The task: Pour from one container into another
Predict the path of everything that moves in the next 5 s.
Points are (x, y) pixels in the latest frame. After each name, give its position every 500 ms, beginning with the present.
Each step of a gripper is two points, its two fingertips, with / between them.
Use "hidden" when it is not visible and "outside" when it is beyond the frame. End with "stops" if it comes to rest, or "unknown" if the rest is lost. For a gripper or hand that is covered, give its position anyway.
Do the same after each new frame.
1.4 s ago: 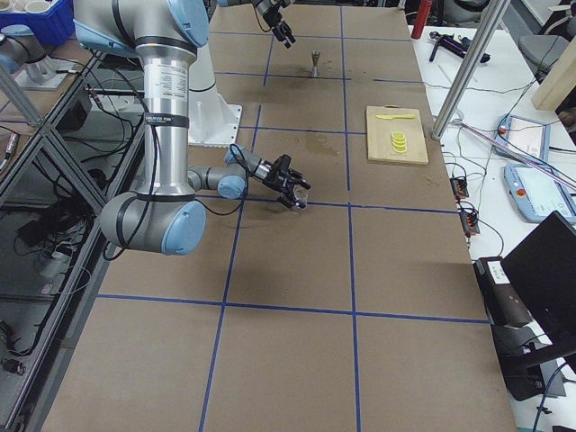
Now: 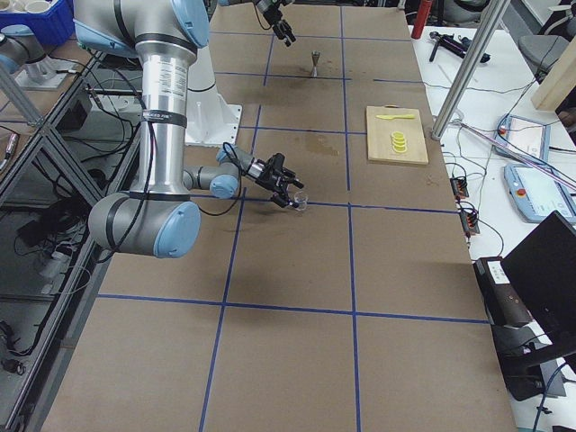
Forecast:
robot's left gripper: (294, 45)/(289, 49) (294, 45)/(289, 49) (295, 39)/(290, 42) (303, 27)/(297, 30) (314, 10)/(306, 15) outside outside outside outside stops
robot's right gripper: (303, 189)/(299, 207) (289, 186)/(285, 205) (276, 175)/(272, 194) (276, 158)/(272, 175) (283, 154)/(283, 170) (302, 182)/(309, 201) (305, 223)/(315, 250) (319, 242)/(328, 275) (322, 251)/(331, 284) (328, 270)/(332, 305) (339, 269)/(340, 302)

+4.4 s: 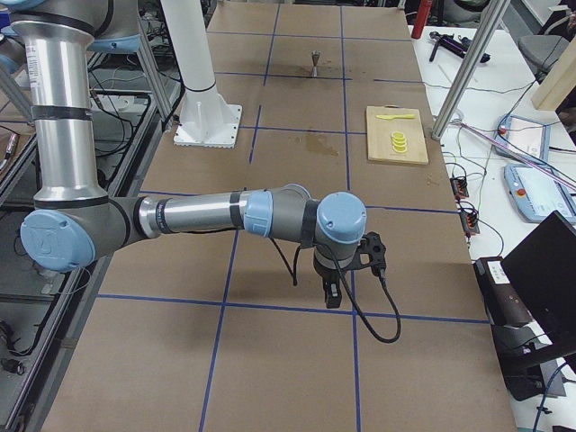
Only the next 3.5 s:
robot's left gripper: outside outside outside outside outside/(319, 3) stops
robot's right gripper: (325, 265)/(329, 300) (338, 270)/(339, 304) (340, 268)/(342, 300) stops

